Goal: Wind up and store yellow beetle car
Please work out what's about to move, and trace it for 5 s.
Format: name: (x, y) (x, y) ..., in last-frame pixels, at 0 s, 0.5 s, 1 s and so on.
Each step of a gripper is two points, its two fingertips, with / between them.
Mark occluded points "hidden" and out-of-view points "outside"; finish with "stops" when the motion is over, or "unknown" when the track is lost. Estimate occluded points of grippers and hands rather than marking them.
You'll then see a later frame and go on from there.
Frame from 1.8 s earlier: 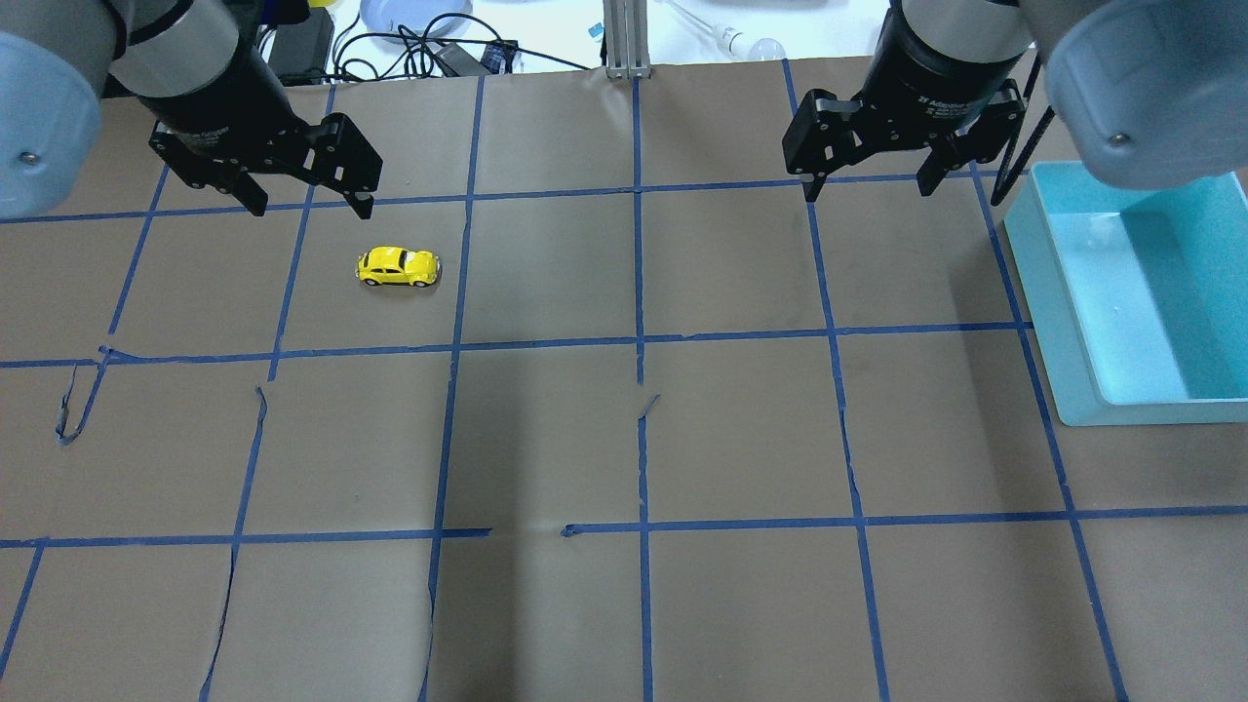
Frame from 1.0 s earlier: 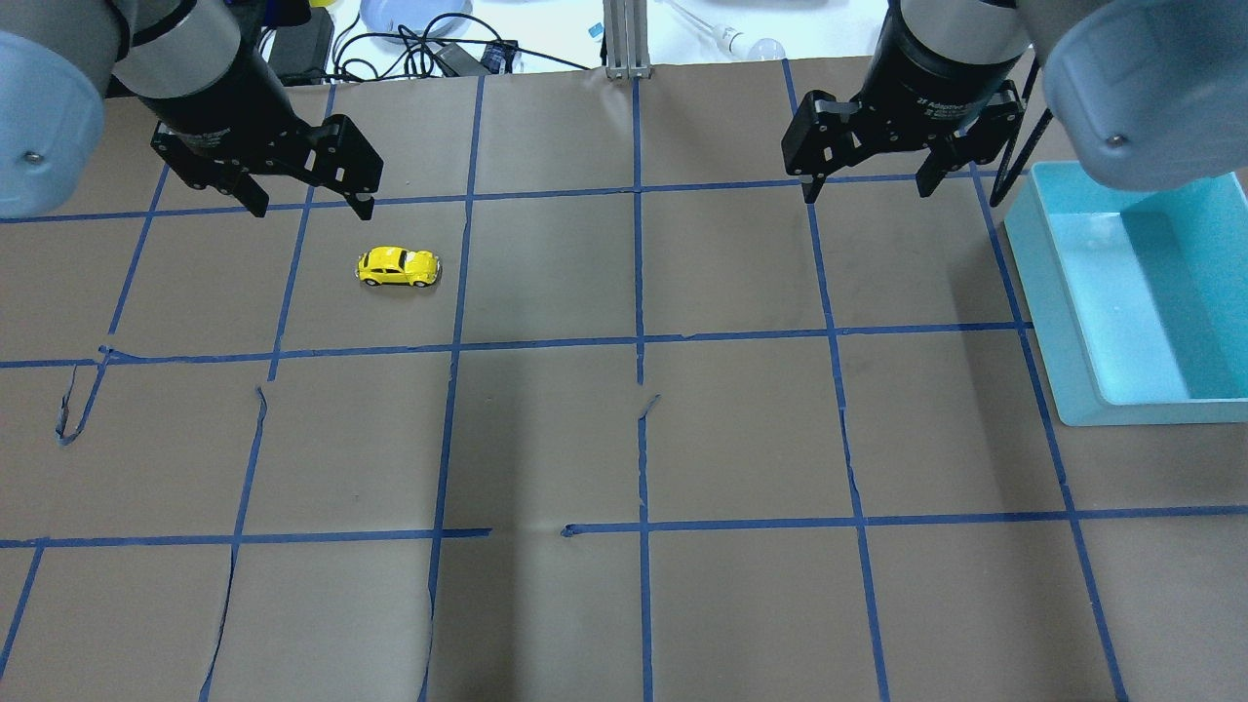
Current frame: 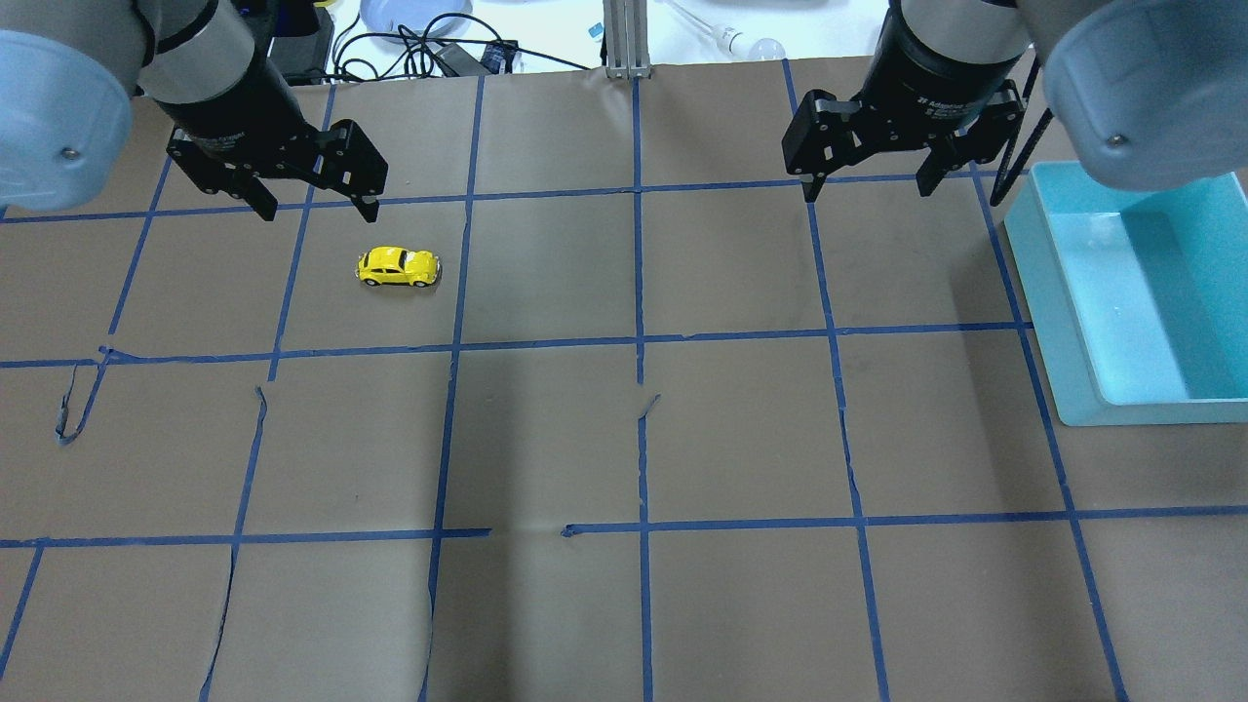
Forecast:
robot's left gripper: (278, 214)/(371, 214) (283, 217)/(375, 216) (284, 213)/(377, 213) (284, 211)/(377, 210) (287, 209)/(379, 183) (310, 218)/(381, 164) (334, 243)/(383, 184) (347, 269)/(384, 216) (357, 285)/(387, 234) (369, 289)/(394, 238) (383, 285)/(400, 245)

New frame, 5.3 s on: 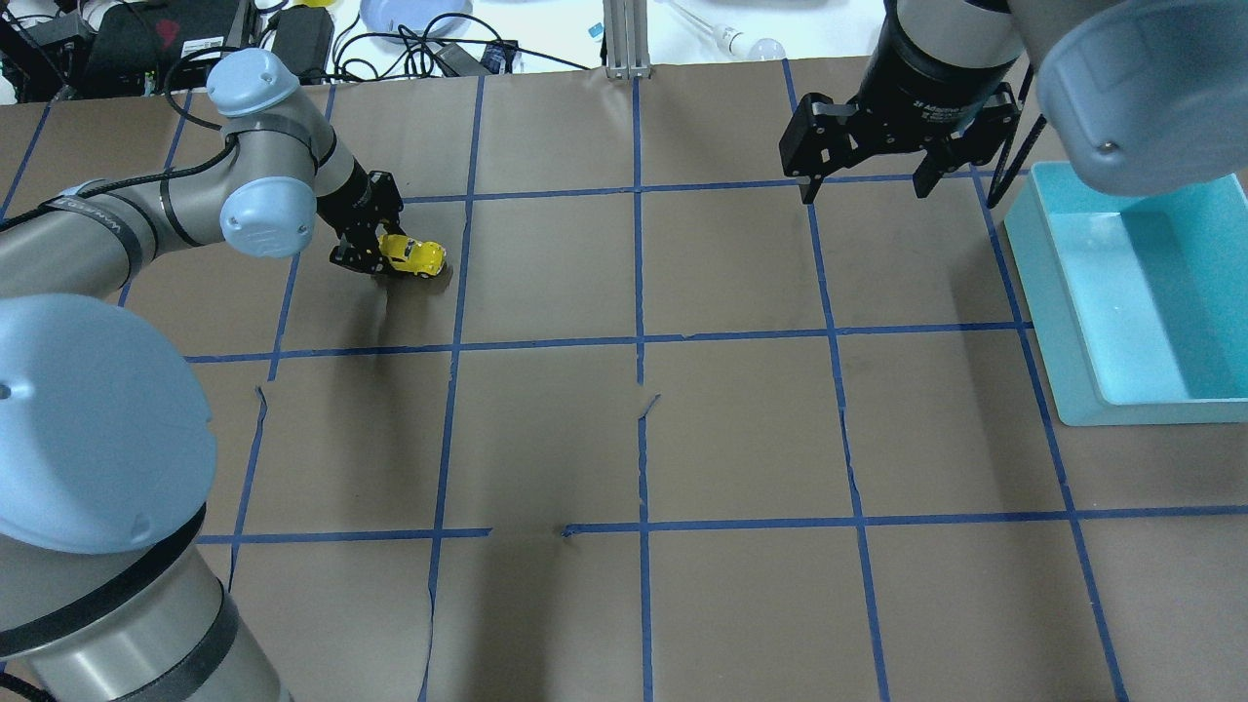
yellow toy beetle car: (409, 253) (416, 251) (417, 257) (413, 259) (403, 259) (391, 259) (385, 259) (383, 259) (374, 259) (365, 259) (355, 259)
robot's left gripper: (391, 272)/(403, 244) (400, 270)/(410, 242) (400, 276)/(410, 248) (399, 278)/(409, 250) (389, 281)/(398, 253) (377, 281)/(386, 254) (372, 282)/(381, 254) (369, 282)/(377, 255) (358, 282)/(366, 255) (351, 283)/(359, 255) (342, 281)/(349, 253)

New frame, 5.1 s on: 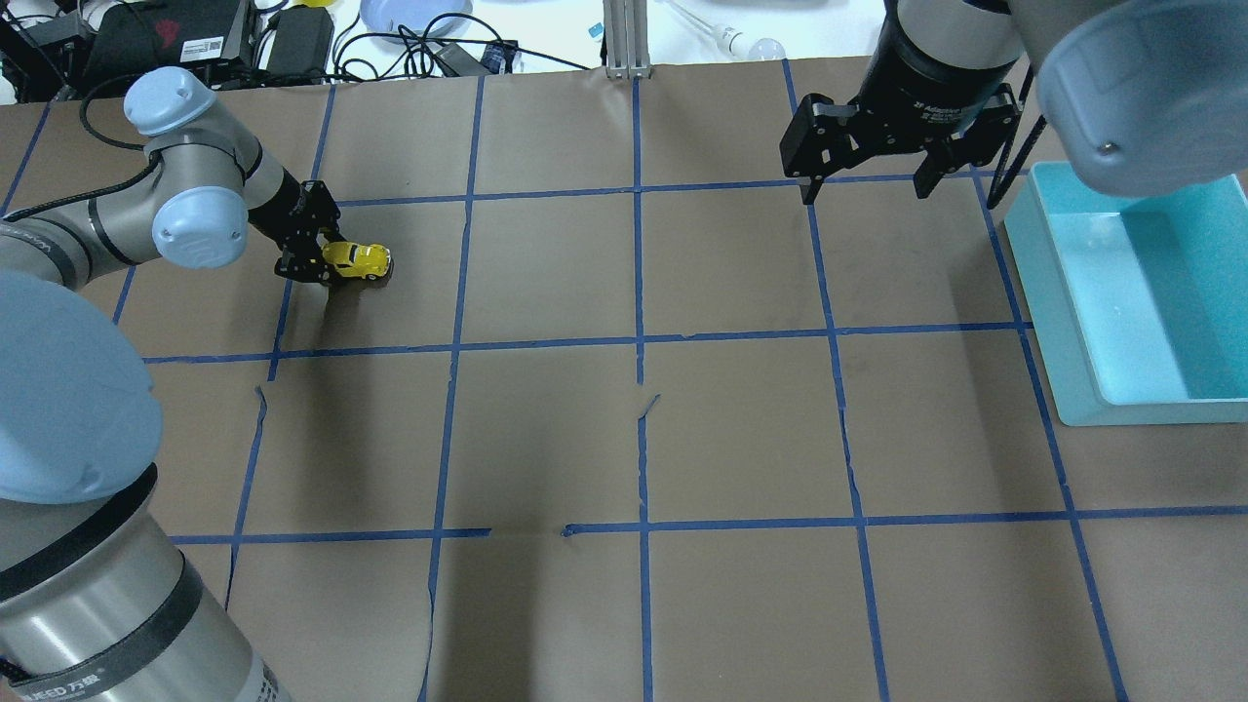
yellow toy beetle car: (353, 259) (377, 261) (485, 263) (602, 264) (720, 265) (737, 265) stops
robot's left gripper: (340, 282)/(348, 253) (324, 263)/(335, 217) (278, 209)/(305, 148) (264, 172)/(326, 122) (318, 150)/(404, 120) (317, 166)/(409, 155) (294, 210)/(390, 209) (299, 242)/(395, 242) stops
robot's right gripper: (810, 194)/(914, 189) (807, 202)/(911, 197) (808, 203)/(912, 197) (808, 203)/(911, 198) (809, 203)/(912, 198) (809, 207)/(911, 198) (808, 221)/(900, 194) (807, 246)/(861, 191) (780, 268)/(807, 210) (769, 272)/(770, 212) (754, 290)/(753, 234)

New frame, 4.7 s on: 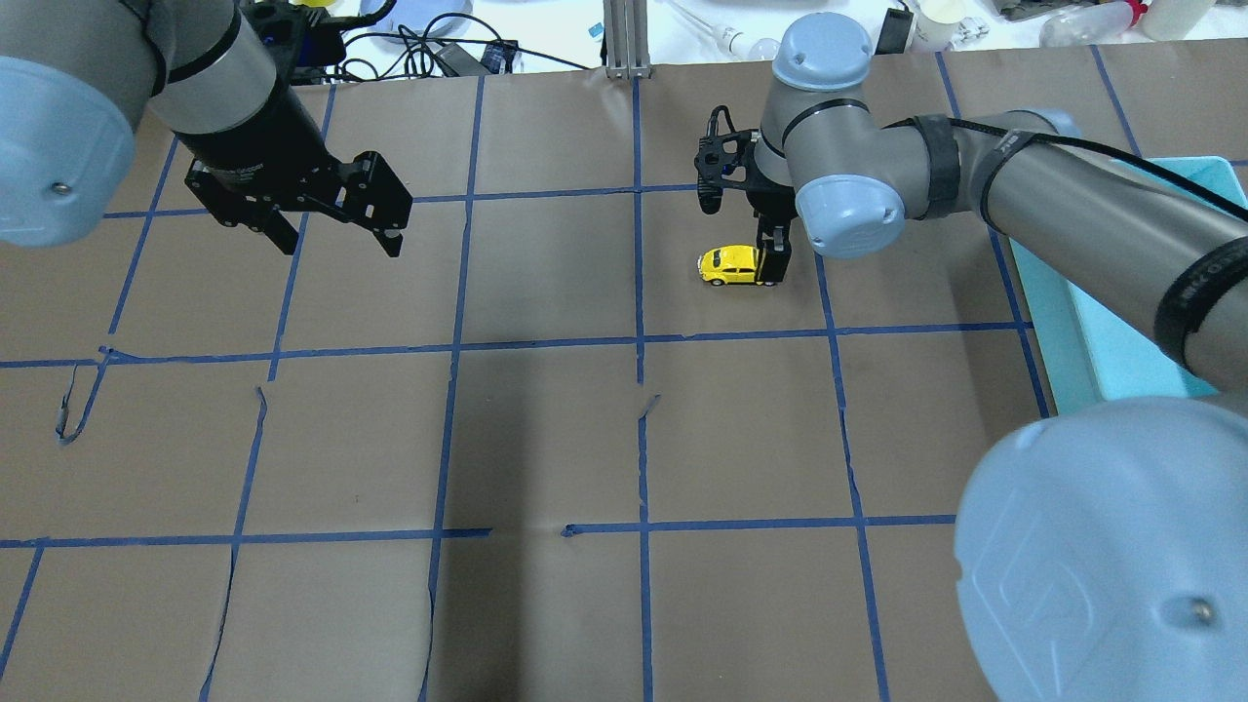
yellow toy beetle car: (741, 265) (741, 267) (748, 271) (854, 221) (992, 199) (1128, 226) (1143, 274) (1129, 306) stops
robot's left gripper: (299, 248)/(394, 248) (299, 248)/(394, 248) (298, 248)/(393, 248) (292, 248)/(388, 248) (281, 248)/(378, 249) (281, 246)/(378, 247) (282, 247)/(379, 248) (272, 243)/(370, 245) stops
robot's right gripper: (764, 275)/(764, 217) (748, 292)/(747, 238) (736, 283)/(735, 256) (800, 237)/(798, 207) (998, 205)/(997, 172) (1149, 238)/(1137, 204) (1155, 294)/(1142, 262) (1138, 321)/(1127, 290) (1154, 328)/(1135, 271) (1217, 261)/(1190, 191) (1198, 191)/(1188, 117)

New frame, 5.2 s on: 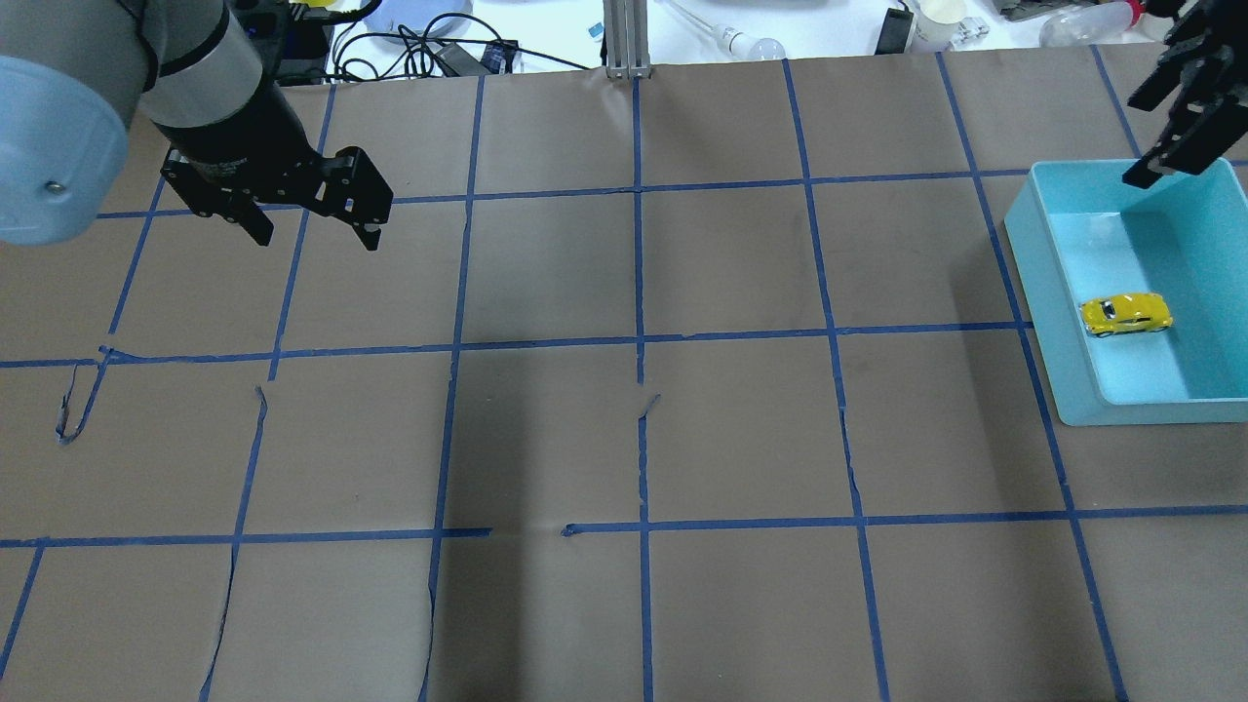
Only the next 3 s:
robot's right gripper: (1133, 179)/(1139, 107) (945, 184)/(999, 127) (863, 182)/(956, 164) (888, 172)/(994, 171) stops

